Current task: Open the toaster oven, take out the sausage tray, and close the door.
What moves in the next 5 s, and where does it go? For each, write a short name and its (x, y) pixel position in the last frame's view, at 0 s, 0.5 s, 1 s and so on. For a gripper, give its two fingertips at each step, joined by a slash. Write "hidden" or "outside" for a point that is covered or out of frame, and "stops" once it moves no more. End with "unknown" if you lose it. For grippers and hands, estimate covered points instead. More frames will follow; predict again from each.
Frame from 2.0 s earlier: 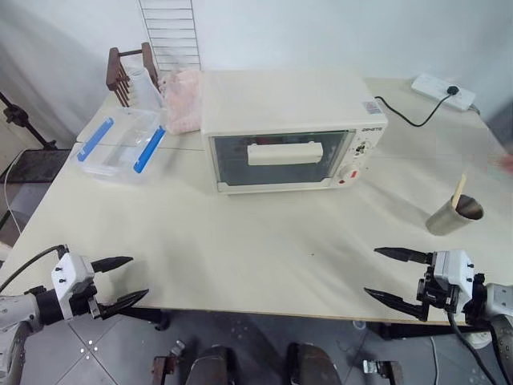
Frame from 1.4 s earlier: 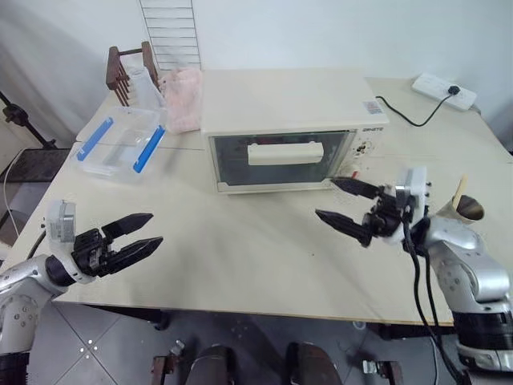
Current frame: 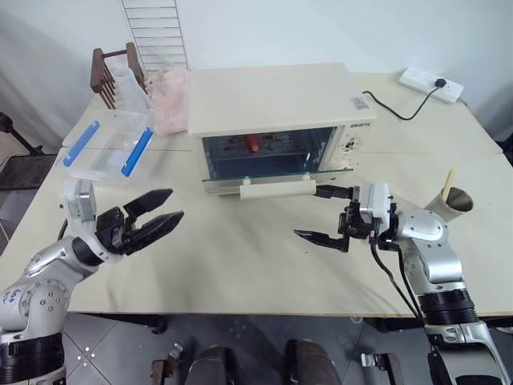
glass oven door with white handle: (273, 181) (274, 193) (274, 208) (271, 218) (270, 218) (269, 219) (266, 219) (265, 219) (264, 220) (266, 219) (272, 217)
ridged metal baking tray: (262, 136) (264, 136) (265, 136) (263, 136) (261, 136) (259, 136) (256, 135) (256, 139) (253, 145) (260, 167) (276, 197)
red sausage: (250, 136) (252, 136) (253, 136) (251, 136) (249, 136) (247, 136) (245, 134) (245, 138) (243, 143) (250, 166) (264, 196)
left gripper: (173, 190)/(184, 213) (195, 189)/(203, 202) (225, 206)/(228, 213) (238, 216)/(241, 220) (212, 204)/(226, 216) (187, 192)/(211, 211) (189, 192)/(213, 212) (196, 184)/(220, 205) (201, 178)/(224, 200) (197, 176)/(220, 196) (203, 190)/(220, 203)
right gripper: (305, 190)/(293, 231) (336, 201)/(320, 240) (372, 215)/(352, 250) (385, 195)/(363, 227) (328, 164)/(318, 184) (270, 133)/(273, 142) (267, 146)/(268, 150) (267, 150)/(267, 154) (265, 156)/(266, 160) (275, 182)/(276, 186) (291, 212)/(292, 217)

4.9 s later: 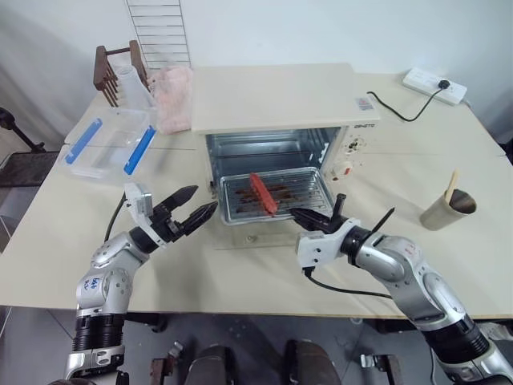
glass oven door with white handle: (273, 217) (271, 217) (271, 217) (271, 217) (269, 217) (272, 217) (271, 216) (272, 186) (273, 156) (276, 156) (280, 157)
ridged metal baking tray: (275, 195) (282, 204) (265, 209) (247, 215) (192, 230) (129, 231) (110, 212) (111, 213) (118, 222) (176, 253) (230, 242)
red sausage: (263, 194) (266, 202) (253, 208) (240, 213) (187, 229) (128, 237) (110, 220) (111, 221) (119, 229) (172, 256) (222, 244)
left gripper: (198, 186)/(218, 202) (225, 205)/(230, 209) (225, 211)/(228, 215) (224, 218)/(226, 222) (176, 240)/(177, 244) (122, 250)/(123, 255) (108, 233)/(109, 238) (109, 233)/(110, 238) (115, 241)/(116, 246) (164, 266)/(164, 271) (208, 250)/(207, 255)
right gripper: (289, 210)/(291, 215) (297, 219)/(297, 223) (297, 214)/(295, 228) (297, 209)/(293, 234) (347, 207)/(332, 238) (346, 216)/(341, 226) (323, 231)/(323, 235) (319, 199)/(319, 203) (320, 163)/(318, 166) (341, 209)/(333, 255) (387, 229)/(370, 269)

